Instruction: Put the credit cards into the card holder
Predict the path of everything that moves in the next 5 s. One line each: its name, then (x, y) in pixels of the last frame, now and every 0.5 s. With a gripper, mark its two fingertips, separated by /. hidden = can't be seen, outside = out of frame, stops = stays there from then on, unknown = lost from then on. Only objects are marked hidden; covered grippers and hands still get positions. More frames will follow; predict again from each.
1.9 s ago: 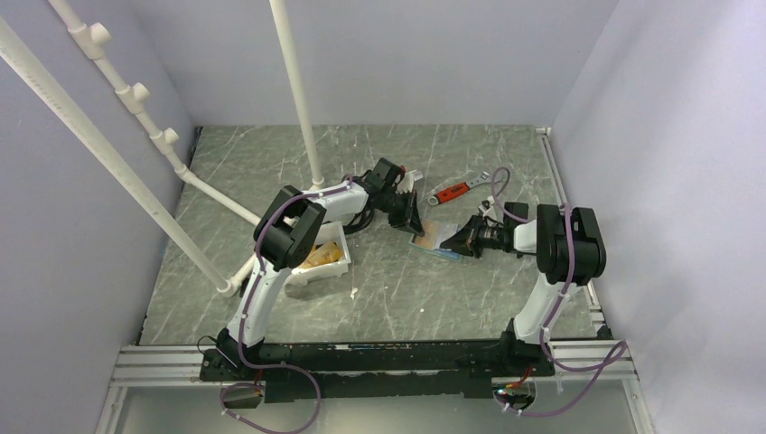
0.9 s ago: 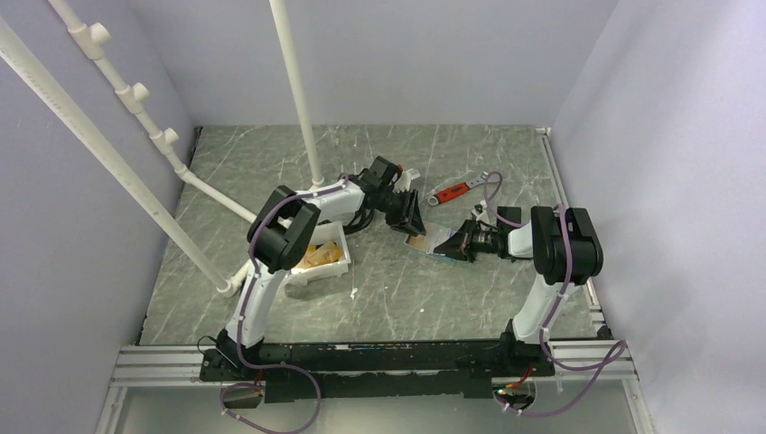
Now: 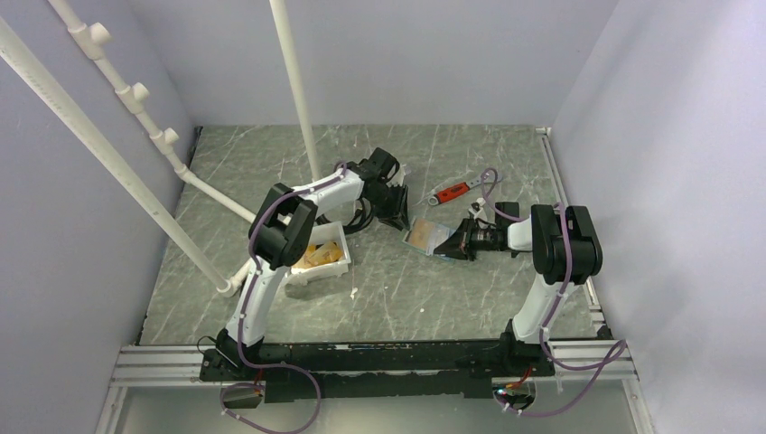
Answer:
robot's left gripper: (402, 229)/(408, 229) (403, 229)/(408, 229) (403, 230)/(407, 229) (404, 230)/(408, 229) (404, 230)/(408, 230) (404, 232)/(406, 232) (404, 235)/(406, 235) (404, 236)/(406, 236) (404, 237)/(406, 236) (399, 244)/(407, 243) (408, 244)/(411, 244)
robot's right gripper: (435, 251)/(435, 251) (434, 246)/(434, 246) (428, 244)/(432, 248) (436, 245)/(441, 248) (436, 246)/(437, 247) (431, 244)/(431, 245) (440, 243)/(440, 243) (438, 243)/(439, 243) (430, 241)/(432, 243) (438, 243)/(452, 249) (446, 240)/(461, 245)

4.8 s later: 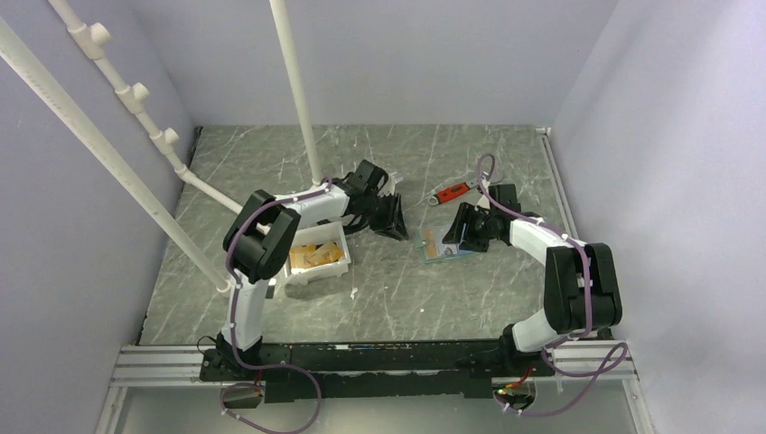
green card holder: (446, 242) (446, 245) (443, 247) (442, 246) (441, 246) (440, 247) (438, 247) (430, 248) (421, 249) stops
silver credit card: (446, 246) (436, 247) (428, 246) (428, 245) (426, 245) (425, 245) (423, 245) hidden hidden hidden hidden
robot's right gripper: (444, 241)/(459, 246) (443, 236)/(454, 240) (427, 238)/(438, 241) (466, 227)/(479, 235) (465, 234)/(475, 245) (463, 233)/(472, 243) (456, 235)/(465, 244) (428, 230)/(437, 237) (417, 236)/(422, 241) stops

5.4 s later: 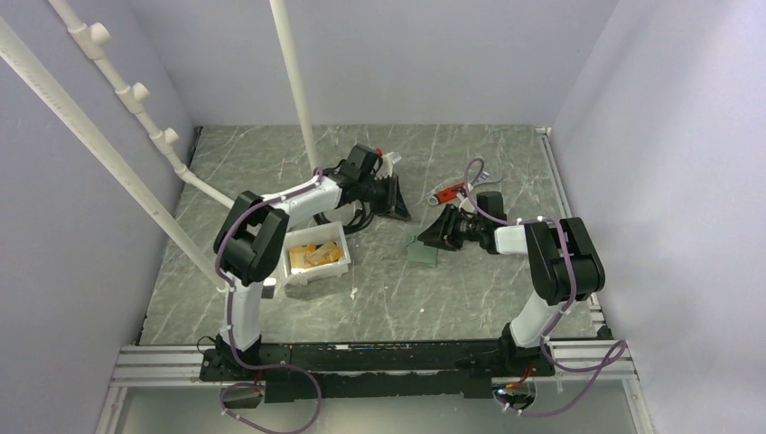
robot's left gripper: (409, 219)/(410, 218) (421, 233)/(421, 233) (419, 234)/(419, 234) (419, 234)/(419, 234) stops

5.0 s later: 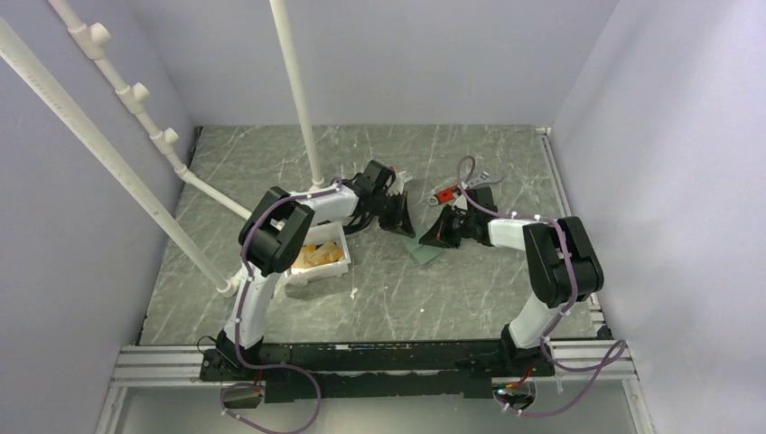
green card holder: (425, 247) (425, 247) (425, 247) (426, 247) (426, 247) (426, 248) (426, 251) (426, 251) (491, 218) (528, 210) (528, 210)
robot's left gripper: (413, 235)/(413, 235) (415, 235)/(415, 235) (420, 241)/(420, 241) (419, 246)/(419, 246) (418, 249)/(418, 249) (408, 245)/(416, 246) (389, 245)/(400, 249) (379, 262)/(390, 267) (375, 263)/(386, 268) (373, 242)/(385, 250) (339, 174)/(356, 199)
robot's right gripper: (423, 243)/(423, 243) (424, 242)/(424, 242) (424, 242)/(424, 242) (425, 242)/(425, 242) (425, 243)/(425, 243) (427, 234)/(434, 237) (414, 241)/(440, 238) (413, 247)/(436, 239) (495, 209)/(509, 215) (513, 186)/(544, 201) (565, 143)/(615, 146)

